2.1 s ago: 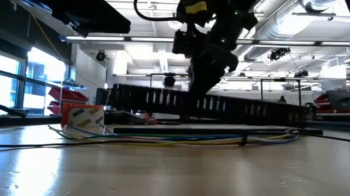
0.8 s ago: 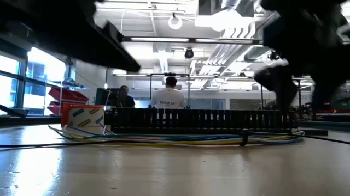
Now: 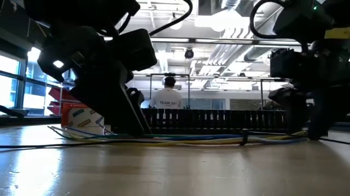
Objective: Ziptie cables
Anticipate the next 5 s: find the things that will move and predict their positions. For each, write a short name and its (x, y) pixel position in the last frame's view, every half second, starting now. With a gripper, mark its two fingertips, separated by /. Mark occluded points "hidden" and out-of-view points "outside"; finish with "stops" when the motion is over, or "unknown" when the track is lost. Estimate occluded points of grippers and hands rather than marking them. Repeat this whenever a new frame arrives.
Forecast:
zip-tied multicolored cable bundle: (179, 138) (177, 137) (159, 98) (163, 83) (175, 78) (176, 108) (178, 111) (182, 118) (185, 123) (185, 123) (182, 124)
robot's left gripper: (141, 152)/(131, 150) (144, 153)/(137, 158) (148, 145)/(141, 151) (101, 140)/(100, 140) (104, 84)/(104, 84) (106, 113)/(106, 113) (106, 115)/(106, 115) (103, 117)/(102, 119) (97, 104)/(96, 107) (124, 78)/(124, 74) (138, 87)/(139, 81)
robot's right gripper: (317, 146)/(298, 144) (302, 128)/(301, 128) (254, 34)/(254, 34) (272, 32)/(272, 32) (249, 74)/(249, 74) (256, 103)/(256, 103) (267, 111)/(267, 111) (268, 111)/(267, 110) (259, 79)/(255, 79) (251, 87)/(242, 92) (224, 137)/(224, 136)

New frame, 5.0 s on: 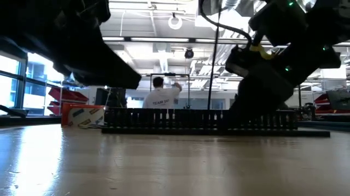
black slotted cable duct: (201, 120) (211, 121) (210, 121) (210, 121) (196, 120) (192, 120) stops
long black duct cover: (215, 132) (224, 135) stops
zip-tied multicolored cable bundle: (182, 124) (190, 125) (189, 125) (189, 125) (179, 125) stops
robot's left gripper: (138, 87)/(139, 81) (145, 55)/(145, 46) (147, 54)/(149, 47) (144, 57)/(145, 49) (143, 59)/(145, 52) (143, 60)/(146, 53) (143, 59)/(147, 52) (141, 63)/(145, 57) (138, 65)/(141, 58) (138, 64)/(141, 58) (138, 55)/(142, 45)
robot's right gripper: (224, 137)/(224, 136) (228, 90)/(223, 104) (215, 31)/(210, 49) (226, 99)/(227, 98) (216, 114)/(219, 112) (204, 86)/(206, 86) (215, 88)/(211, 89) (206, 106)/(202, 106) (216, 111)/(210, 110) (216, 160)/(213, 151) (217, 156)/(215, 151)

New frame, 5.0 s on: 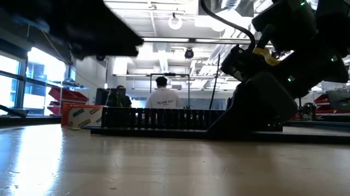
long black duct cover: (224, 136) (226, 74) (198, 77) (187, 86) (188, 93) (185, 91) (188, 93) (190, 96) (191, 99) (195, 107) (195, 110)
robot's left gripper: (138, 55)/(142, 45) outside (129, 29)/(130, 26) (132, 54)/(133, 53) (129, 78)/(129, 78) (129, 81)/(129, 81) (128, 81)/(128, 81) (128, 82)/(128, 82) (129, 97)/(129, 97) (131, 113)/(131, 113) (128, 115)/(128, 115)
robot's right gripper: (217, 156)/(215, 151) (210, 78)/(205, 83) (192, 68)/(187, 71) (185, 82)/(181, 85) (184, 91)/(180, 94) (185, 93)/(182, 96) (187, 93)/(182, 96) (189, 96)/(185, 100) (191, 98)/(186, 101) (197, 104)/(191, 107) (196, 120)/(190, 121)

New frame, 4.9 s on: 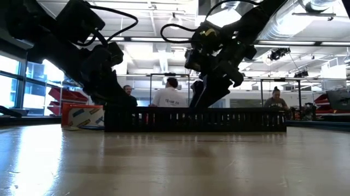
black slotted cable duct: (196, 120) (196, 120) (196, 120) (195, 120) (194, 120) (194, 120) (192, 120) (190, 120) stops
long black duct cover: (195, 110) (196, 110) (196, 110) (195, 110) (194, 110) (193, 110) (192, 110) (190, 110) stops
zip-tied multicolored cable bundle: (177, 125) (177, 125) (177, 125) (176, 125) (175, 125) (174, 125) (172, 125) (170, 125) stops
robot's left gripper: (129, 115)/(129, 115) (128, 116)/(128, 116) (127, 116)/(127, 116) (129, 114)/(129, 114) (128, 114)/(128, 114) (127, 115)/(127, 115) (122, 101)/(122, 101) (81, 105)/(81, 105) (99, 112)/(99, 112) (96, 107)/(96, 107) (103, 117)/(103, 117)
robot's right gripper: (196, 120)/(190, 121) (195, 118)/(186, 119) (211, 73)/(211, 74) (260, 107)/(260, 107) (258, 106)/(258, 106) (263, 111)/(263, 111) (263, 107)/(263, 107) (298, 110)/(298, 110) (285, 118)/(285, 118) stops

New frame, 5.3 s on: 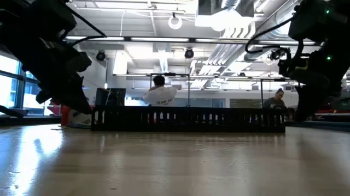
black slotted cable duct: (188, 120) (180, 120) (179, 120) stops
long black duct cover: (188, 110) (180, 110) (179, 110) stops
zip-tied multicolored cable bundle: (168, 125) (161, 125) (159, 125) stops
robot's left gripper: (91, 113)/(91, 113) (94, 121)/(94, 121) (89, 123)/(89, 123) (91, 121)/(91, 121) (89, 94)/(89, 94) (86, 47)/(86, 47) (86, 53)/(86, 53) (91, 49)/(91, 49) (93, 55)/(93, 55) (94, 59)/(94, 59) (87, 49)/(87, 49)
robot's right gripper: (295, 121)/(295, 121) (274, 115)/(274, 115) (273, 112)/(273, 112) (269, 114)/(269, 114) (273, 96)/(273, 96) (279, 48)/(279, 48) (297, 17)/(297, 17) (288, 21)/(288, 21) (278, 35)/(278, 35) (277, 39)/(277, 39) (276, 47)/(276, 47)

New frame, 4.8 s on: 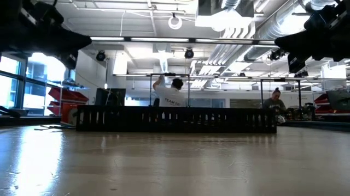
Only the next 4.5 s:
robot's left gripper: (92, 40)/(92, 40) (90, 57)/(90, 57) (91, 57)/(91, 57) (91, 55)/(91, 54) (87, 36)/(87, 36) stops

